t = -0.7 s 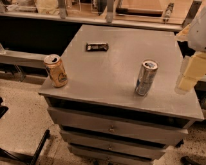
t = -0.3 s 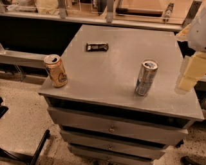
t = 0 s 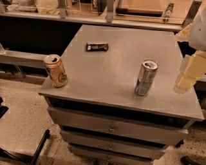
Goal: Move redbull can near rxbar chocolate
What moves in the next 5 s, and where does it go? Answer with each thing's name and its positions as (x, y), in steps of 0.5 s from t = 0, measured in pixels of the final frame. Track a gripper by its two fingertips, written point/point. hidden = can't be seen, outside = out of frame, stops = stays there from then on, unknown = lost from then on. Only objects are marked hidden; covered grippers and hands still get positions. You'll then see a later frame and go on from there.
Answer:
robot gripper: (178, 90)/(175, 38) (174, 90)/(178, 45) (169, 85)/(177, 45) (164, 78)/(174, 42) (162, 73)/(168, 39) (153, 75)/(159, 41) (143, 81)/(150, 47) (139, 84)/(148, 52) (139, 88)/(150, 56) (138, 87)/(150, 58) (136, 80)/(145, 61)

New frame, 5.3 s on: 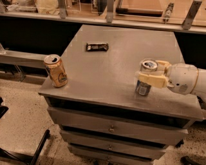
silver and blue Red Bull can: (146, 77) (143, 75) (138, 66) (133, 53) (126, 42) (119, 37) (116, 38) (113, 39) stops
robot gripper: (136, 74)/(141, 63) (134, 72)/(138, 61) (129, 63)/(134, 53) (125, 50)/(130, 41) (117, 39)/(122, 31) (110, 34)/(115, 26) (107, 35)/(112, 28) (104, 35)/(109, 29) (100, 39)/(116, 28) (106, 34)/(132, 16) (115, 24)/(145, 1)

